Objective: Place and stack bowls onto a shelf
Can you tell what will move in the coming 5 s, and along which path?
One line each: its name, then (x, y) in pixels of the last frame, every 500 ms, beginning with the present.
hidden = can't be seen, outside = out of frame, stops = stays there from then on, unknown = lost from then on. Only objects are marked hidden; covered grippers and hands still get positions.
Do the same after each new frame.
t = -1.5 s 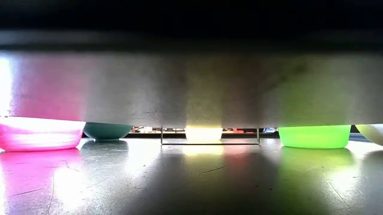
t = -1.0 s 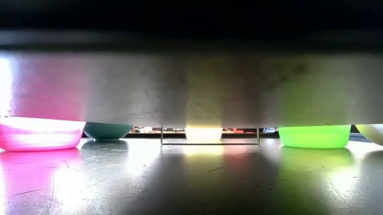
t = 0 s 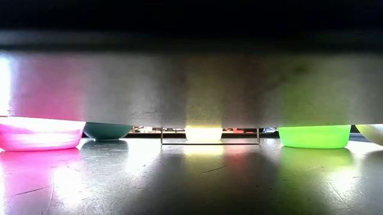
pink bowl: (39, 129) (39, 129) (39, 129) (42, 129) (62, 120) hidden hidden hidden hidden hidden hidden

